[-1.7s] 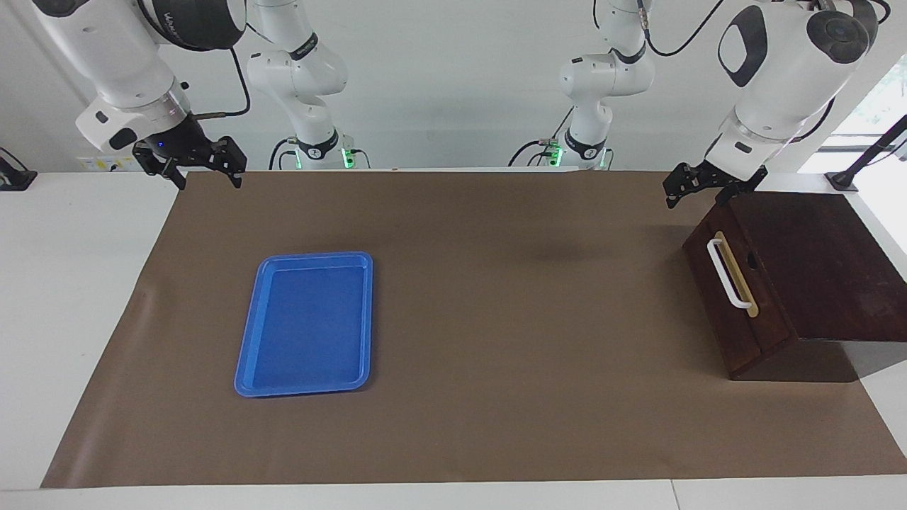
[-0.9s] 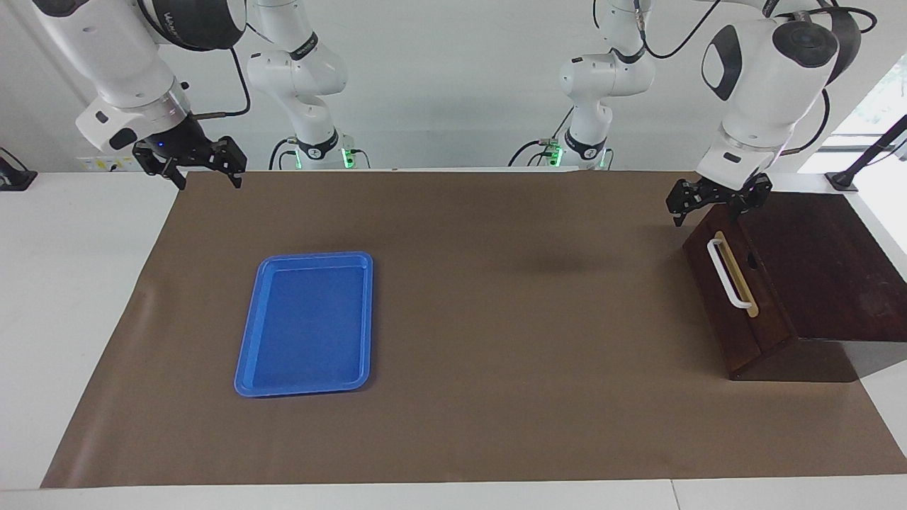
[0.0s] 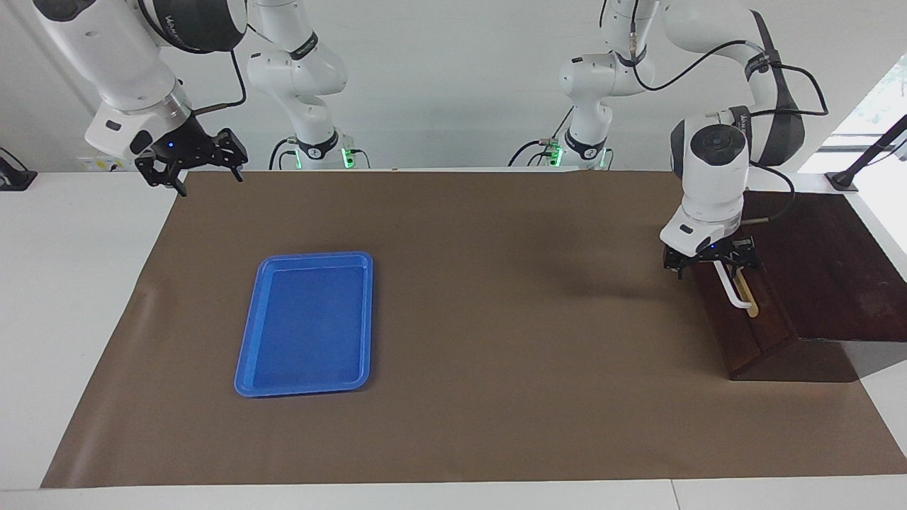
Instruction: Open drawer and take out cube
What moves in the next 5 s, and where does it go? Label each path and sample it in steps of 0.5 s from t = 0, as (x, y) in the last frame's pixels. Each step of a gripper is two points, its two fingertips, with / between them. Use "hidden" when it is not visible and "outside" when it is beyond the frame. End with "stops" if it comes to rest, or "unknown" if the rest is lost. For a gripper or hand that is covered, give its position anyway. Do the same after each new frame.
yellow cube: hidden hidden (696, 238) (690, 240) (686, 241) (686, 241) (686, 241) (686, 241) (686, 241) (685, 238) (665, 230)
wooden drawer with white handle: (787, 278) (782, 278) (750, 278) (723, 280) stops
robot's left gripper: (684, 277)/(733, 274) (689, 285)/(737, 283) (647, 294)/(691, 288) (614, 292)/(657, 286) (617, 285)/(660, 277) (687, 262)/(723, 241) (718, 262)/(721, 227) (706, 258)/(696, 223) (697, 256)/(687, 222) (692, 253)/(684, 230) (713, 235)/(705, 214)
robot's right gripper: (186, 192)/(238, 178) (223, 199)/(264, 171) (224, 200)/(265, 171) (224, 200)/(265, 172) (224, 200)/(264, 172) (224, 200)/(264, 172) (224, 200)/(264, 172) (224, 200)/(264, 172) (234, 207)/(274, 177) (268, 210)/(302, 178) (323, 213)/(345, 178)

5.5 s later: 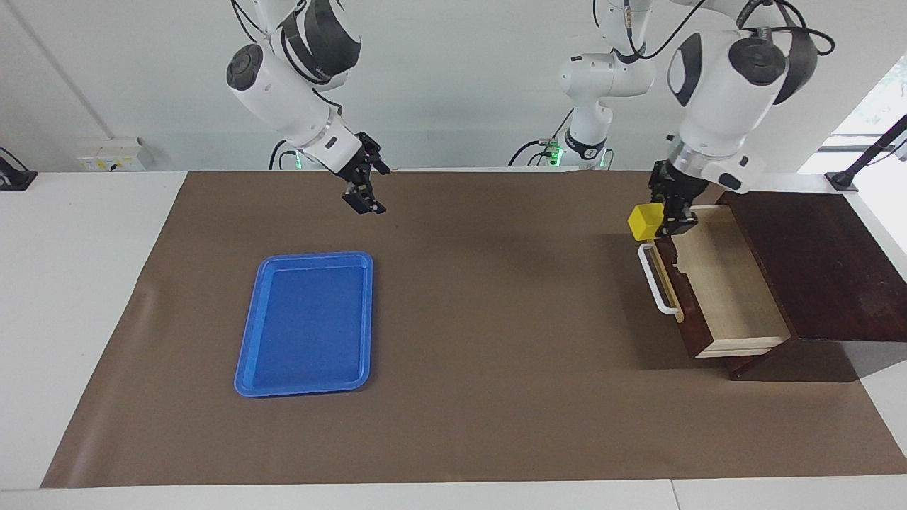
yellow cube: (646, 221) (548, 224) (524, 227) (516, 225) (511, 223) (500, 220) (493, 217) stops
robot's left gripper: (659, 235)/(650, 213) (561, 239)/(554, 218) (538, 239)/(527, 220) (531, 236)/(520, 218) (526, 236)/(515, 218) (513, 232)/(504, 214) (508, 231)/(499, 213) stops
robot's right gripper: (385, 211)/(389, 175) (440, 225)/(433, 192) (475, 227)/(467, 196) (485, 238)/(478, 208) (500, 241)/(488, 212) (500, 244)/(486, 215) (505, 241)/(491, 212) stops

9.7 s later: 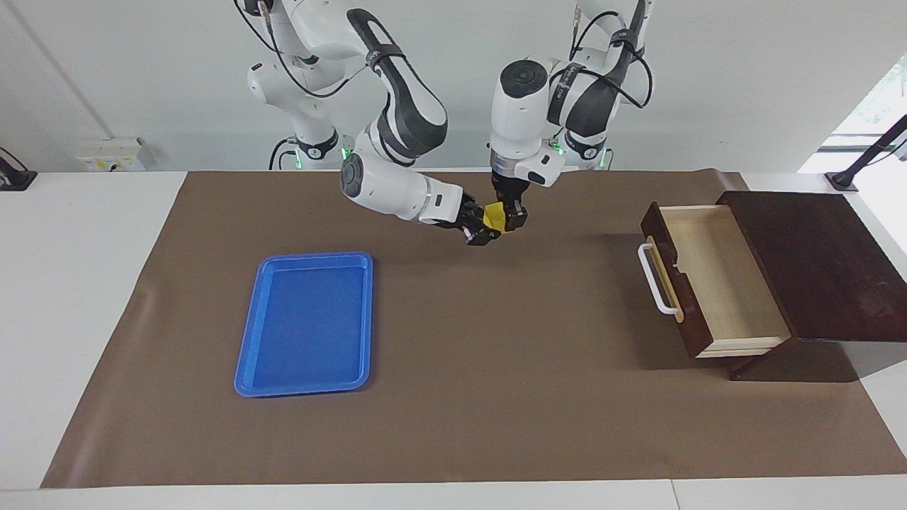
yellow cube: (495, 217) (495, 218) (478, 226) (388, 262) (328, 283) (313, 289) stops
wooden drawer with white handle: (719, 281) (719, 281) (719, 281) (720, 281) (756, 278) (782, 278) stops
robot's left gripper: (509, 231)/(501, 213) (517, 234)/(503, 204) (586, 256)/(568, 223) (650, 287)/(632, 253) (706, 289)/(688, 255) (747, 284)/(729, 250) (691, 256)/(699, 222) (668, 220)/(703, 202) (655, 202)/(697, 194) (657, 192)/(700, 186) (657, 192)/(700, 187)
robot's right gripper: (499, 235)/(490, 218) (499, 235)/(491, 218) (479, 245)/(472, 227) (381, 284)/(380, 264) (320, 299)/(323, 279) (308, 308)/(310, 289) (308, 309)/(309, 288) (304, 315)/(309, 282) (274, 288)/(288, 252) (244, 260)/(273, 225) (213, 205)/(258, 178)

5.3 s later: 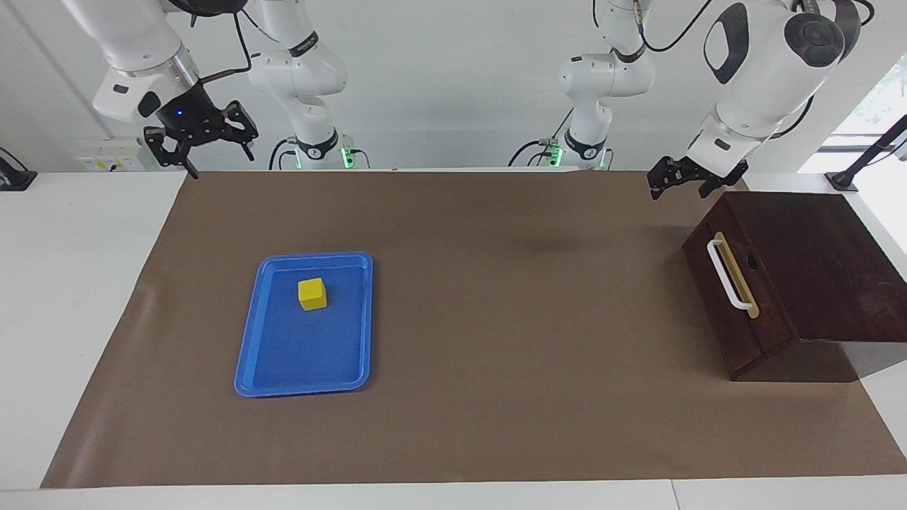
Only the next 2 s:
robot's right gripper: (197, 173)/(249, 157) (185, 161)/(238, 158) (181, 179)/(234, 177) stops

